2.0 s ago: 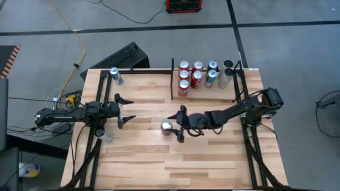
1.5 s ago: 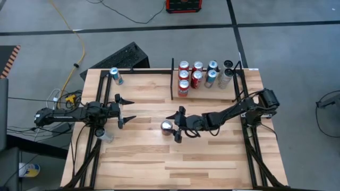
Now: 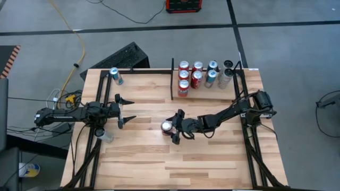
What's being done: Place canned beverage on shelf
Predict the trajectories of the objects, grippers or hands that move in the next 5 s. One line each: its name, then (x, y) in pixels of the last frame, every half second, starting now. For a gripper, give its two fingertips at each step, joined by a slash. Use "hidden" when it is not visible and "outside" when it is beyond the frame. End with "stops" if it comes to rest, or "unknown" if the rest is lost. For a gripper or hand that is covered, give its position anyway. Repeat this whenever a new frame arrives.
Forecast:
red soda can: (167, 128) (173, 122) (182, 119) (185, 118) (186, 118) (186, 118) (186, 118) (186, 117) (186, 115) (188, 112) (188, 112)
robot's right gripper: (163, 131)/(166, 120) (168, 120)/(175, 113) (177, 119)/(185, 113) (180, 117)/(190, 110) (181, 121)/(188, 110) (182, 120)/(184, 108) (185, 121)/(185, 109) (185, 120)/(187, 110) (184, 117)/(190, 109) (187, 110)/(196, 106) (187, 110)/(197, 106)

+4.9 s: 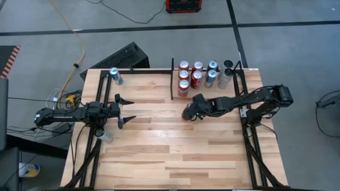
red soda can: (188, 112) (188, 112) (188, 112) (187, 112) (184, 112) (191, 108) (195, 96) (195, 92) stops
robot's right gripper: (187, 109)/(197, 106) (184, 110)/(194, 104) (182, 109)/(192, 102) (182, 111)/(193, 105) (179, 113)/(190, 108) (186, 109)/(196, 105) (192, 92)/(202, 89) (191, 90)/(201, 88) (192, 87)/(203, 85) (191, 87)/(202, 84) (190, 80)/(202, 76)

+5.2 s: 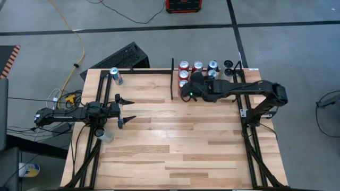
robot's left gripper: (135, 103)/(137, 116) (135, 103)/(137, 116) (135, 103)/(137, 116) (135, 103)/(137, 116) (135, 103)/(137, 116) (135, 103)/(137, 116) (135, 103)/(137, 116) (135, 103)/(137, 116) (135, 105)/(136, 113) (124, 79)/(132, 86) (117, 66)/(125, 70)
robot's right gripper: (186, 82)/(198, 78) (191, 90)/(191, 90) (193, 88)/(193, 88) (193, 90)/(193, 90) (194, 89)/(195, 89) (196, 90)/(196, 89) (190, 89)/(190, 89) (187, 99)/(187, 99) (191, 115)/(192, 115) (193, 120)/(193, 119) (192, 124)/(192, 124)

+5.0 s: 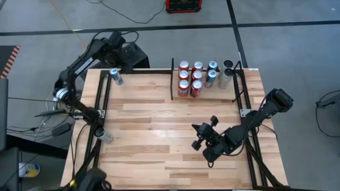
slim blue and silver can: (116, 76) (116, 76) (116, 76) (117, 77) (118, 78) (120, 80) (130, 90) (151, 112) (164, 126) (169, 126) (169, 126)
robot's left gripper: (117, 66)/(125, 70) (111, 65)/(119, 71) (113, 66)/(120, 73) (113, 67)/(119, 75) (115, 74)/(120, 81) (115, 75)/(120, 81) (127, 82)/(129, 86) (149, 108)/(148, 115) (164, 119)/(163, 127) stops

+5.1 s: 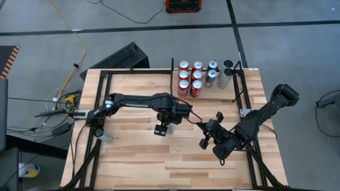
slim blue and silver can: (169, 126) (169, 126) (169, 126) (169, 126) (169, 126) (169, 126) (169, 126) (169, 126) (169, 125) (183, 121) (203, 111)
robot's left gripper: (166, 116)/(163, 128) (142, 93)/(143, 106) (124, 91)/(127, 103) (125, 90)/(129, 100) (126, 92)/(131, 101) stops
robot's right gripper: (197, 125)/(197, 124) (186, 124)/(186, 124) (169, 124)/(171, 120) (165, 130)/(167, 118) (165, 127)/(168, 115) (164, 127)/(167, 116) (165, 128)/(169, 117) (165, 129)/(168, 119) (165, 128)/(168, 119) (177, 125)/(180, 116) (205, 105)/(210, 98)

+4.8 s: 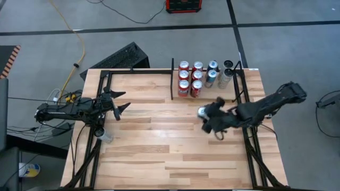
slim blue and silver can: (202, 114) (205, 106) (207, 97) (209, 89) stops
robot's left gripper: (126, 92)/(131, 102) (126, 92)/(131, 102) (126, 92)/(131, 102) (126, 92)/(131, 102) (126, 92)/(131, 102) (127, 94)/(131, 103) (132, 105)/(132, 116) (114, 122)/(111, 134) (105, 127)/(102, 139) (103, 126)/(100, 138) (102, 127)/(100, 139)
robot's right gripper: (198, 114)/(203, 106) (206, 96)/(212, 89) (206, 88)/(212, 82) (206, 88)/(212, 82) (206, 87)/(214, 80) (203, 83)/(211, 74) (191, 121)/(194, 109) (189, 127)/(192, 115) (188, 126)/(191, 114) stops

